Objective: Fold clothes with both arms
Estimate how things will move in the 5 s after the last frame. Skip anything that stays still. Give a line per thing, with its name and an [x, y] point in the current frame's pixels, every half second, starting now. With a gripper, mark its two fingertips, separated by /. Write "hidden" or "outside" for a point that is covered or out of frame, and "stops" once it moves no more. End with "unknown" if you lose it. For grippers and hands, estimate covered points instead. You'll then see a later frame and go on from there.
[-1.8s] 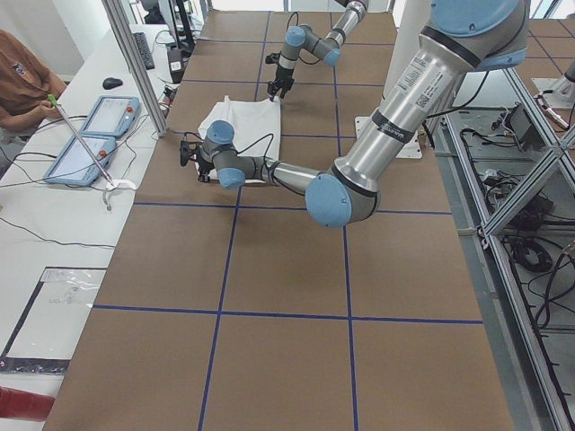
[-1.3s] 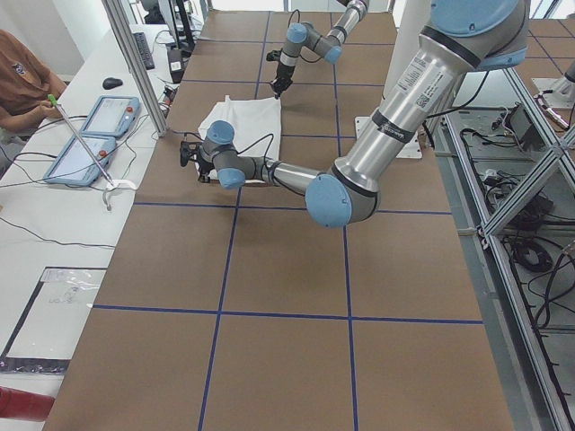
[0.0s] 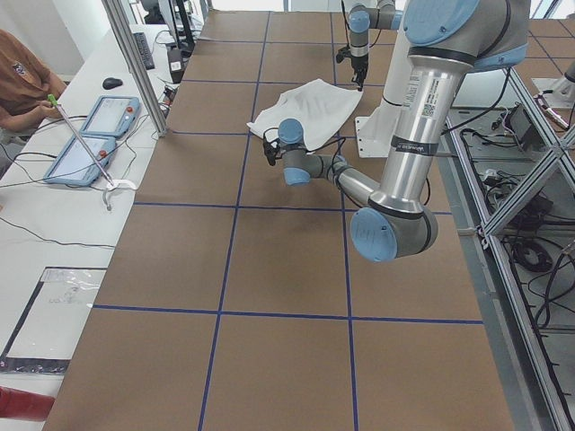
white shirt: [308, 112] [308, 113] [308, 113] [307, 113] [296, 118] [283, 124] [271, 129] stops
robot's left gripper: [296, 164]/[291, 151] [311, 162]/[305, 148] [307, 162]/[302, 150] [298, 157]/[298, 156] [274, 157]/[273, 157] [229, 147]/[228, 147] [210, 144]/[210, 143] [210, 145]/[208, 135] stops
robot's right gripper: [360, 91]/[360, 91] [362, 91]/[362, 91] [362, 91]/[362, 91] [362, 90]/[362, 90] [358, 91]/[363, 85] [342, 87]/[353, 79] [325, 87]/[336, 81] [314, 97]/[326, 91] [309, 106]/[321, 101] [311, 111]/[322, 105] [314, 113]/[324, 106]

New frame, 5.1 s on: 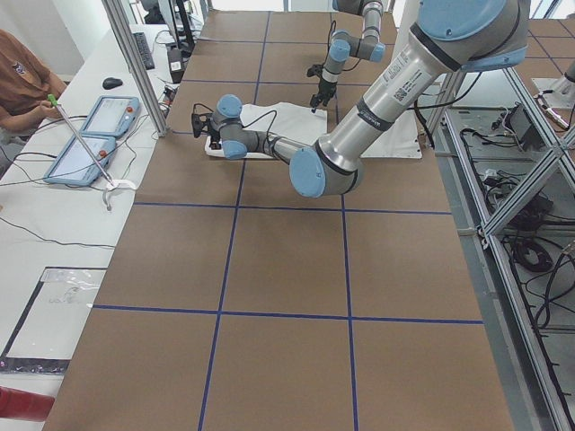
robot's left gripper: [211, 147]/[210, 136] [211, 146]/[210, 135] [212, 145]/[211, 134] [212, 144]/[211, 133] [212, 142]/[211, 131] [214, 142]/[212, 131] [246, 144]/[243, 133] [281, 150]/[278, 138] [311, 157]/[307, 146] [322, 157]/[318, 147] [325, 156]/[322, 149]

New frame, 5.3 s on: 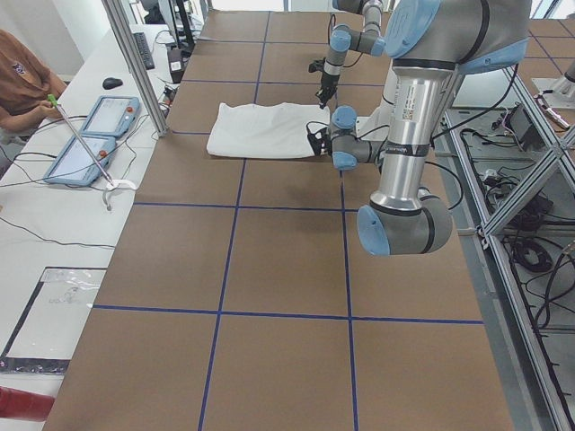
white shirt: [270, 130] [281, 132] [292, 133] [302, 131] [301, 131] [294, 132] [288, 134] [281, 136] stops
robot's left gripper: [325, 151]/[325, 151] [342, 140]/[342, 139] [355, 124]/[355, 123] [359, 118]/[358, 117] [345, 115]/[344, 115] [302, 127]/[301, 127] [271, 140]/[271, 139] [255, 154]/[253, 149] [234, 166]/[233, 155] [217, 191]/[222, 180] [194, 234]/[204, 222]
robot's right gripper: [322, 109]/[322, 109] [325, 101]/[325, 101] [338, 91]/[339, 91] [352, 85]/[352, 85] [331, 79]/[332, 79] [294, 88]/[295, 88] [270, 100]/[271, 99] [257, 103]/[262, 102] [245, 88]/[257, 82] [244, 65]/[252, 57] [251, 31]/[254, 23]

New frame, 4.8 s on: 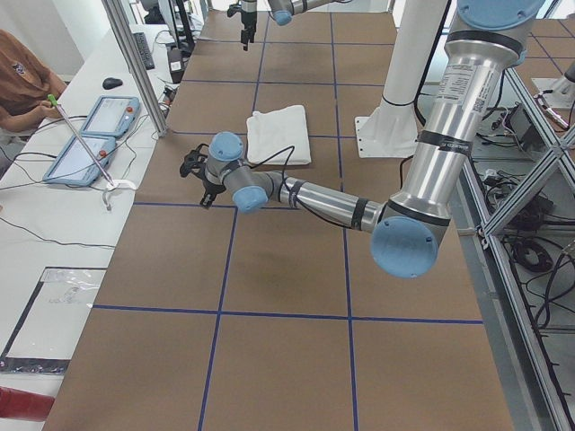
robot's left gripper: [202, 214]/[210, 202] [190, 256]/[202, 243] [195, 278]/[212, 256] [199, 280]/[215, 253] [198, 269]/[216, 243] [203, 287]/[220, 260] [209, 290]/[226, 263] [225, 287]/[241, 259] stops
robot's right gripper: [247, 46]/[252, 38] [259, 16]/[260, 8] [273, 8]/[273, 1] [275, 11]/[274, 3] [272, 16]/[270, 9] [270, 19]/[267, 11] [271, 13]/[270, 6] [275, 12]/[275, 5] stops

